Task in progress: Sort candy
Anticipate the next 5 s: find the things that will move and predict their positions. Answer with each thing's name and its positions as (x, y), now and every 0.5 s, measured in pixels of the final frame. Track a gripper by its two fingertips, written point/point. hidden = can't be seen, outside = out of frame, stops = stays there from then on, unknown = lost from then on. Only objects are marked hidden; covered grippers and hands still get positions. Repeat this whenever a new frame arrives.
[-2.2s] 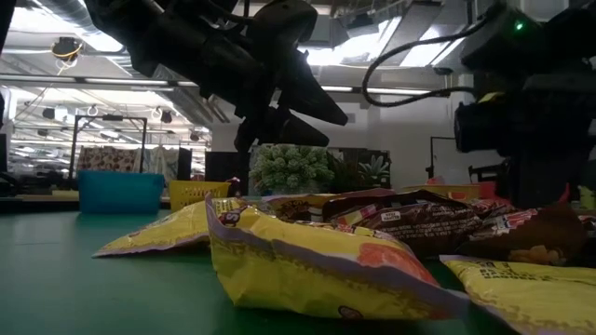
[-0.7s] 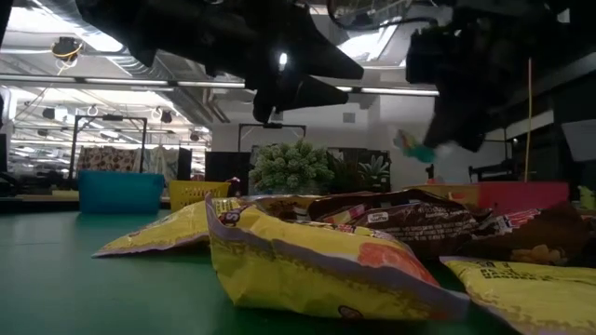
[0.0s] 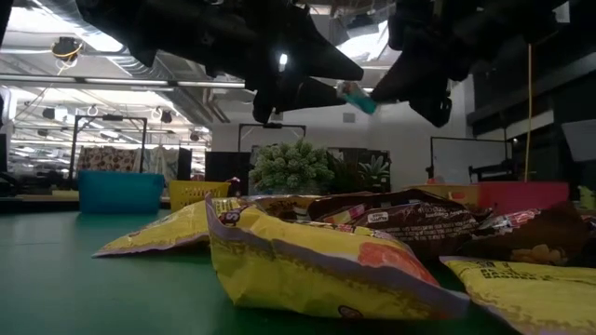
teal wrapped candy: (359, 97) (352, 89) (352, 92) (353, 91) (355, 91) (356, 90) (357, 88) (328, 71) (195, 106) hidden hidden
robot's left gripper: (349, 97)/(361, 76) (348, 98)/(360, 78) (350, 96)/(357, 86) (351, 95)/(356, 87) (352, 94)/(355, 89) (352, 94)/(355, 89) (352, 94)/(355, 88) (324, 74)/(327, 69) (193, 104)/(195, 103) (137, 118)/(143, 119) (141, 130)/(152, 132)
robot's right gripper: (373, 99)/(373, 101) (365, 87)/(366, 89) (365, 87)/(365, 89) (365, 87)/(365, 89) (366, 86)/(366, 89) (357, 39)/(359, 70) (380, 32)/(383, 61) outside/(414, 27) (426, 17)/(427, 45) (428, 16)/(428, 45) (461, 67)/(456, 96)

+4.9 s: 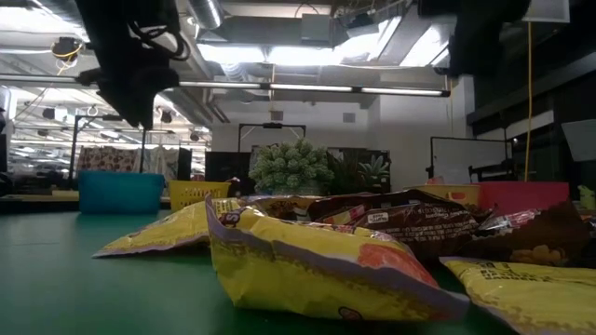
light green wrapped candy: hidden hidden hidden hidden hidden hidden (421, 169) (363, 114) (335, 90) (318, 67) (303, 49)
robot's left gripper: (138, 126)/(149, 128) (155, 139)/(167, 141) (165, 142)/(177, 144) (169, 141)/(180, 142) (170, 141)/(181, 142) (175, 140)/(187, 140) (234, 109)/(243, 102) (251, 69)/(256, 52) (257, 43)/(260, 21) (301, 53)/(308, 29) (301, 55)/(308, 31)
robot's right gripper: (457, 47)/(453, 77) (471, 135)/(460, 158) (462, 177)/(455, 195) (461, 222)/(453, 237) (475, 231)/(471, 236) (466, 221)/(465, 221) (422, 171)/(422, 171) (366, 102)/(366, 102) (340, 78)/(340, 78) (325, 56)/(325, 57) (314, 36)/(314, 37)

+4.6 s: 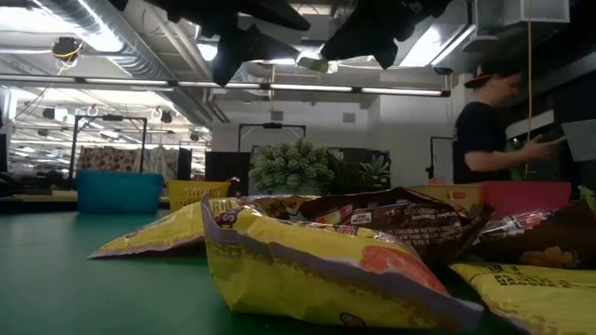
light green wrapped candy: (315, 62) (300, 45) (296, 40) (298, 39) (272, 53) (240, 69) (192, 94) (156, 115) hidden hidden hidden
robot's left gripper: (301, 53)/(308, 29) (301, 54)/(308, 31) (302, 53)/(308, 32) (304, 44)/(305, 41) (304, 44)/(305, 42) (300, 38)/(301, 36) (187, 112)/(188, 112) (147, 129)/(148, 130) (138, 131)/(148, 135) (143, 133)/(154, 136) (144, 132)/(155, 135)
robot's right gripper: (324, 55)/(324, 55) (312, 32)/(312, 32) (305, 17)/(305, 17) (305, 17)/(305, 17) (304, 8)/(305, 12) outside/(320, 14) (365, 33)/(369, 58) (370, 69)/(373, 90) (347, 121)/(356, 132) (341, 195)/(353, 206) (340, 202)/(351, 219)

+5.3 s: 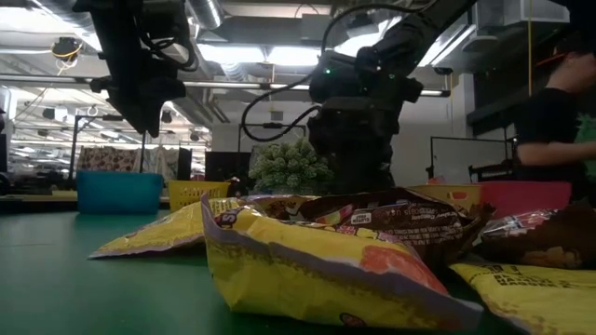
yellow candy bag: (296, 213) (296, 213) (296, 207) (295, 199) (294, 191) (294, 190) (294, 191) (294, 192) (294, 193) (294, 196) (294, 199)
robot's left gripper: (144, 132)/(155, 135) (145, 132)/(156, 135) (146, 132)/(157, 135) (150, 133)/(161, 135) (164, 129)/(175, 130) stops
robot's right gripper: (333, 200)/(344, 216) (325, 213)/(335, 229) (330, 224)/(330, 224) (333, 219)/(333, 220) (344, 214)/(345, 214) (340, 209)/(346, 222) (313, 156)/(326, 184) (348, 184)/(336, 196) (353, 199)/(334, 200) (348, 233)/(331, 225) (347, 234)/(334, 226)

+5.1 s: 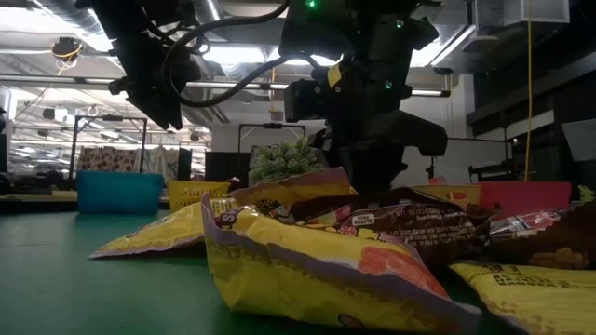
red candy packet: hidden hidden (276, 161) (223, 100) (226, 109) (211, 105) (212, 139) (212, 173) (212, 187) (212, 187) hidden
robot's left gripper: (169, 128)/(179, 128) (169, 128)/(179, 128) (170, 128)/(180, 127) (175, 125)/(186, 125) (177, 125)/(188, 124) (178, 125)/(188, 124) (178, 124)/(188, 124) (178, 125)/(188, 124) (198, 122)/(205, 115) (209, 158)/(210, 150) (201, 206)/(183, 215)
robot's right gripper: (346, 233)/(336, 227) (342, 212)/(336, 209) (270, 159)/(269, 155) (218, 88)/(222, 89) (223, 96)/(227, 99) (208, 88)/(212, 93) (210, 100)/(217, 105) (215, 102)/(230, 112) (280, 49)/(292, 62) (341, 33)/(348, 56) (358, 68)/(365, 89)

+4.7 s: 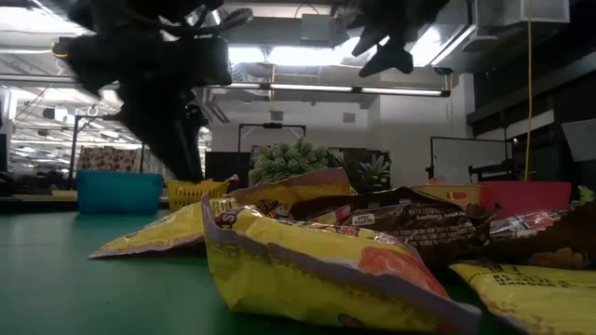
red candy packet: hidden hidden hidden hidden hidden hidden hidden hidden hidden (285, 172) (252, 178)
robot's left gripper: (199, 182)/(190, 179) (210, 205)/(194, 218) (210, 209)/(192, 221) (215, 208)/(198, 220) (217, 207)/(196, 221) (219, 228)/(198, 244) (211, 237)/(207, 240) (232, 223)/(232, 223) (266, 190)/(266, 190) (280, 168)/(280, 168) (261, 133)/(261, 133)
robot's right gripper: (355, 52)/(361, 73) (358, 71)/(365, 91) (357, 70)/(364, 91) (349, 92)/(355, 120) (348, 116)/(354, 147) (351, 113)/(355, 145) (351, 113)/(355, 145) (351, 113)/(355, 145) (351, 112)/(355, 145) (349, 106)/(352, 140) (346, 38)/(345, 75)

